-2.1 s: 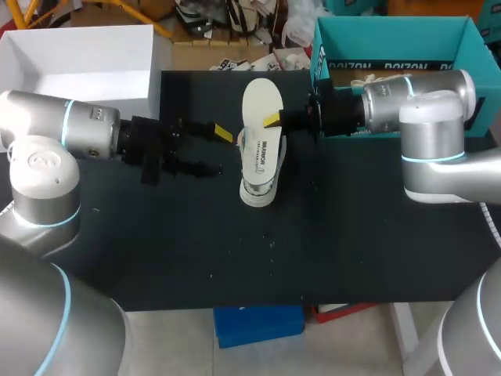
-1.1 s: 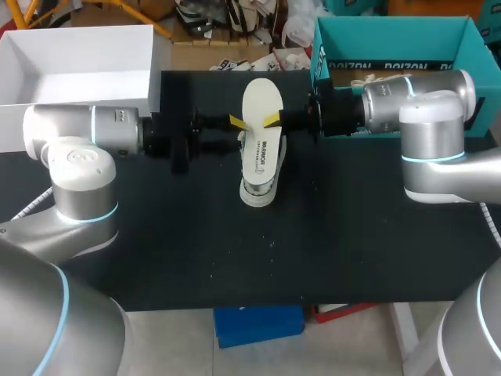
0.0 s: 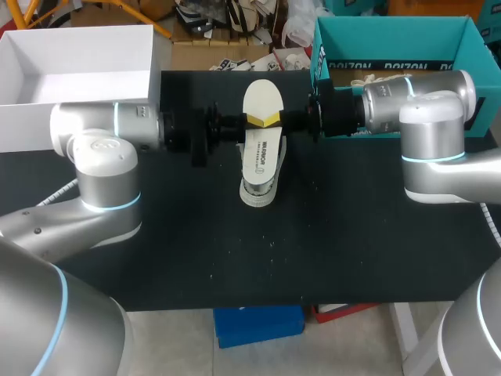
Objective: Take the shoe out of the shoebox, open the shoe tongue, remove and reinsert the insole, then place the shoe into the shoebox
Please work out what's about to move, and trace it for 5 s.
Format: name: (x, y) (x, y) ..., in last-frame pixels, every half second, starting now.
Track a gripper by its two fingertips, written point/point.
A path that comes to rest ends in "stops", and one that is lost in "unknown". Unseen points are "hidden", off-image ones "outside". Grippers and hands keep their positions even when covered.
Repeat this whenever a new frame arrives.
white insole: (262, 131) (262, 132) (245, 163) (228, 191) (222, 202) (218, 201) (208, 199) (197, 197) (194, 196) (190, 196) (186, 191)
robot's left gripper: (263, 126)/(262, 132) (263, 129)/(262, 131) (246, 158)/(246, 160) (228, 187)/(227, 189) (226, 198)/(225, 200) (226, 196)/(225, 197) (211, 191)/(211, 192) (201, 191)/(200, 192) (198, 189)/(198, 191) (193, 189)/(193, 191) (188, 185)/(187, 187)
robot's right gripper: (262, 125)/(263, 126) (263, 124)/(264, 126) (271, 121)/(278, 142) (298, 132)/(313, 163) (306, 137)/(323, 168) (298, 136)/(315, 169) (272, 127)/(290, 160) (268, 123)/(284, 159) (253, 132)/(265, 169) (245, 128)/(259, 163) (243, 131)/(254, 158)

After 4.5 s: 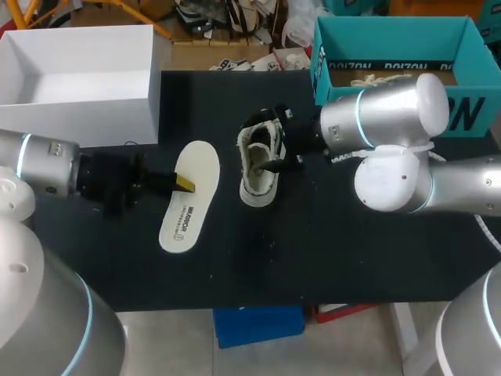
white insole: (190, 196) (186, 191) (183, 188) (182, 185) (181, 186) (180, 185) (184, 185) (183, 185) (182, 184) (184, 185) (186, 186)
robot's left gripper: (193, 189)/(193, 191) (188, 185)/(187, 187) (187, 182)/(187, 183) (185, 180)/(185, 181) (184, 180)/(183, 181) (183, 179)/(182, 181) (187, 180)/(186, 181) (185, 179)/(184, 180) (184, 178)/(184, 180) (185, 178)/(184, 180) (192, 178)/(192, 180)
robot's right gripper: (245, 128)/(259, 163) (243, 131)/(254, 158) (245, 140)/(251, 154) (249, 142)/(254, 153) (250, 142)/(254, 148) (249, 145)/(249, 145) (250, 133)/(250, 133) (248, 119)/(248, 119) (244, 109)/(244, 109) (241, 103)/(241, 104) (237, 107)/(254, 130)

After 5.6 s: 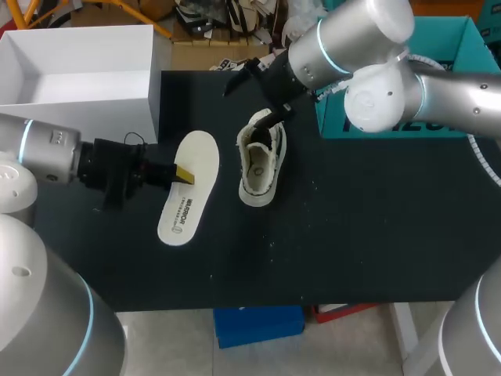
white insole: (189, 187) (194, 190) (197, 193) (201, 194) (203, 194) (209, 195) (212, 197) (215, 199) (217, 199) (217, 198) (213, 197)
robot's left gripper: (192, 181)/(192, 182) (198, 184)/(197, 186) (200, 186)/(200, 187) (205, 188)/(204, 190) (207, 188)/(206, 189) (214, 189)/(213, 190) (215, 191)/(214, 192) (220, 191)/(219, 193) (223, 190)/(222, 191) stops
robot's right gripper: (227, 94)/(253, 123) (227, 94)/(253, 123) (226, 103)/(257, 124) (224, 108)/(261, 114) (226, 125)/(261, 111) (227, 131)/(259, 114) (238, 153)/(265, 130) (254, 158)/(274, 128) (250, 165)/(266, 137) (260, 154)/(268, 141) (261, 140)/(261, 140)

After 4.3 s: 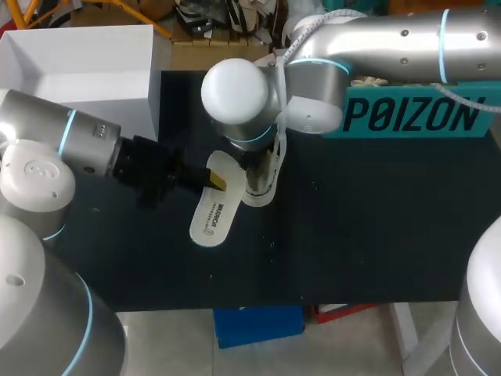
white insole: (218, 198) (214, 197) (210, 196) (206, 195) (189, 198) (184, 199) (184, 198) (186, 198) (186, 197) (191, 197) (196, 196)
white canvas shoe: (261, 158) (260, 159) (259, 160) (258, 161) (256, 159) (255, 157) (253, 154) (251, 154) (252, 156) stops
robot's left gripper: (224, 187)/(223, 189) (223, 186)/(222, 188) (222, 189)/(222, 190) (210, 188)/(209, 189) (191, 192)/(191, 193) (187, 192)/(186, 193) (186, 191)/(185, 192) (188, 191)/(188, 192) (188, 190)/(188, 192) (195, 190)/(194, 191) (200, 188)/(200, 189)
robot's right gripper: (257, 160)/(268, 141) (264, 145)/(264, 145) (259, 130)/(259, 129) (258, 120)/(258, 120) (250, 116)/(250, 115) (244, 118)/(244, 118) (240, 118)/(240, 118) (241, 120)/(241, 119) (242, 124)/(242, 124) (241, 126)/(250, 108) (241, 121)/(260, 90)

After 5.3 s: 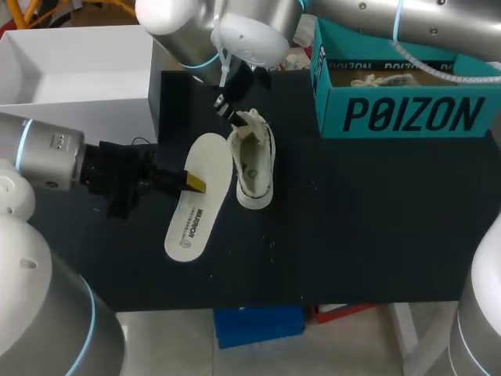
white insole: (200, 196) (204, 196) (209, 196) (213, 196) (212, 197) (218, 198) (224, 198) (227, 191) (232, 186) (236, 186) (240, 185)
robot's left gripper: (203, 189)/(203, 190) (208, 194)/(207, 195) (214, 192)/(213, 193) (218, 190)/(217, 191) (219, 194)/(219, 195) (223, 193)/(223, 194) (228, 194)/(227, 195) (233, 186)/(232, 187) (235, 182)/(234, 184) (242, 182)/(241, 183) (244, 182)/(243, 183)
robot's right gripper: (244, 121)/(265, 90) (242, 119)/(276, 99) (249, 121)/(289, 113) (251, 133)/(289, 119) (266, 142)/(297, 119) (287, 157)/(315, 129) (299, 162)/(327, 132) stops

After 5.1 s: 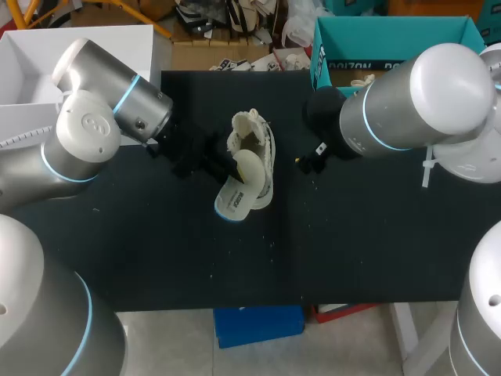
white insole: (240, 185) (239, 182) (245, 179) (251, 175) (253, 168) (256, 165) (253, 172) (253, 174) (254, 171) (255, 167) (254, 162)
robot's left gripper: (244, 182)/(243, 183) (242, 180)/(241, 182) (251, 177)/(250, 178) (254, 173)/(253, 174) (256, 165)/(254, 166) (258, 160)/(257, 162) (255, 161)/(249, 167) (259, 161)/(247, 173) (254, 177)/(251, 180) (251, 173)/(251, 173) (250, 163)/(249, 163)

